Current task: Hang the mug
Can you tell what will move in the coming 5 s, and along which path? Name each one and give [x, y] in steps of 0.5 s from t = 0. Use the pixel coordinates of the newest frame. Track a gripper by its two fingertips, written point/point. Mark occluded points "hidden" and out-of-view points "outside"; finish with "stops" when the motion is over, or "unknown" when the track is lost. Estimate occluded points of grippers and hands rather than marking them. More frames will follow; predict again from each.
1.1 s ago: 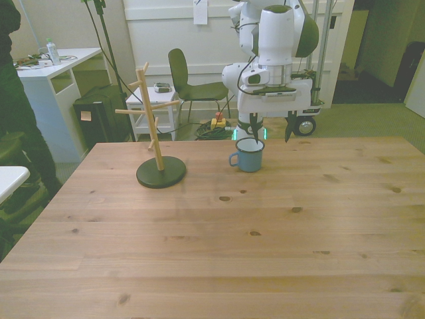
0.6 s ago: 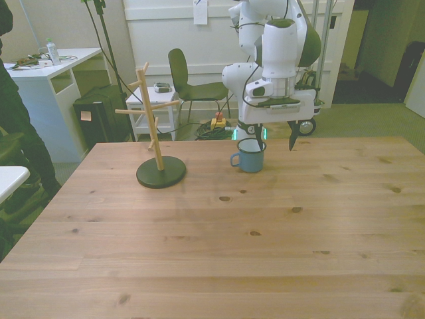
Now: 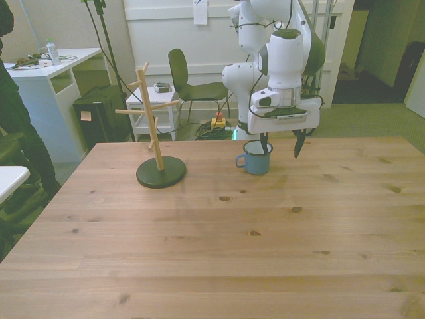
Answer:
blue enamel mug: [255, 158] [261, 158] [266, 159] [267, 158] [255, 145] [242, 132] [221, 115] [196, 108] [187, 100] [175, 92] [163, 84]
robot gripper: [266, 155]/[296, 158] [273, 156]/[292, 159] [278, 158]/[286, 161] [278, 160]/[282, 163] [266, 149]/[270, 151] [254, 137]/[257, 138] [231, 119]/[234, 120] [207, 112]/[210, 113] [197, 103]/[201, 104] [184, 96]/[188, 97] [172, 88]/[175, 90]

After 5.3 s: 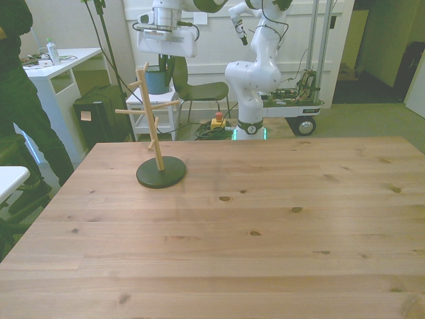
blue enamel mug: [155, 80] [154, 69] [153, 58] [153, 50] [158, 52] [162, 53] [162, 55] [159, 56] [157, 58] [157, 60] [158, 62]
robot gripper: [164, 84]/[167, 85] [164, 74]/[167, 75] [164, 64]/[167, 65] [164, 56]/[168, 57] [169, 58]/[173, 59] [174, 59]/[178, 61] [174, 61]/[178, 62] [171, 62]/[175, 64] [169, 64]/[173, 65] [169, 66]/[173, 68] [170, 68]/[174, 70]

